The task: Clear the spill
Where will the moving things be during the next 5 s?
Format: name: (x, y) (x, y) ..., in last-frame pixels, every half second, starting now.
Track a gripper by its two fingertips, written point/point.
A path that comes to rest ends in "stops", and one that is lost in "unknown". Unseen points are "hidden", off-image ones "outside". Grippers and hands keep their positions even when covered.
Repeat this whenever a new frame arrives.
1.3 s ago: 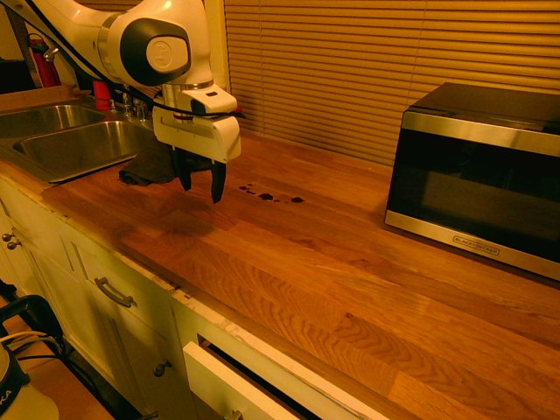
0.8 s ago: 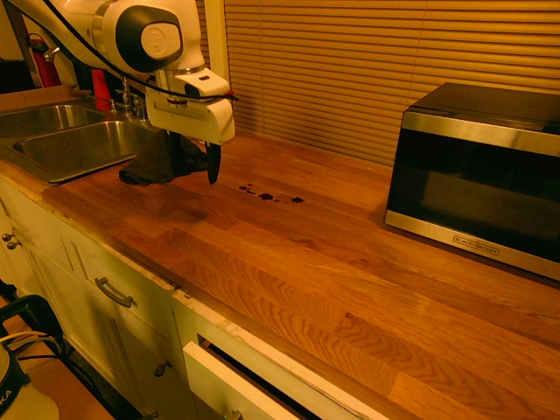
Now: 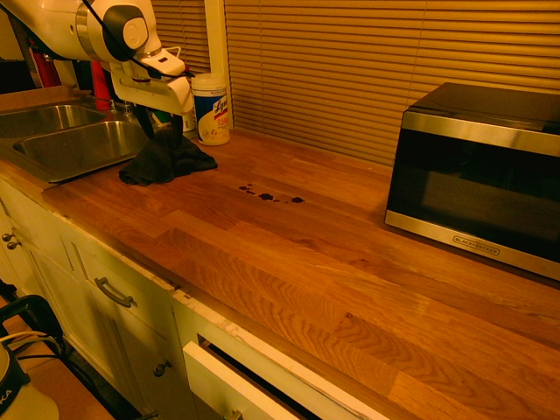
dark cloth: (167, 161) (167, 161) (167, 161) (177, 163) (193, 167) (209, 171) (235, 180) (266, 190) (297, 201) (286, 198) (224, 184)
robot gripper: (150, 138)/(178, 146) (149, 142)/(176, 150) (148, 146)/(174, 155) (161, 151)/(184, 159) (185, 156)/(201, 162) (208, 162)/(219, 166) (239, 172)/(248, 175) (274, 184)/(282, 188) (308, 196)/(317, 200) (280, 184)/(289, 189) (216, 169)/(225, 172)

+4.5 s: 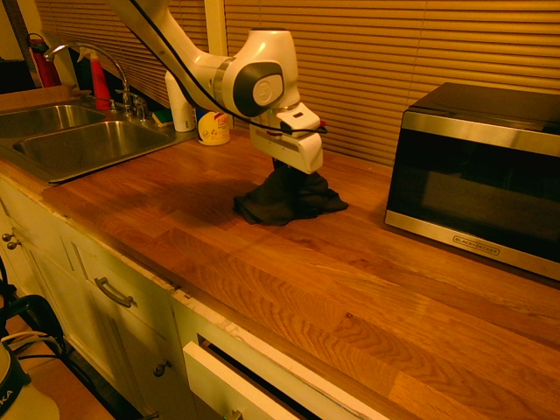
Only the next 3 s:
dark cloth: (290, 199) (228, 185) (204, 176) (182, 169) (166, 163) stops
robot gripper: (284, 186)/(293, 190) (220, 170)/(229, 173) (195, 162)/(204, 165) (172, 154)/(181, 158) (156, 147)/(166, 151) (155, 140)/(170, 144) (155, 136)/(173, 140)

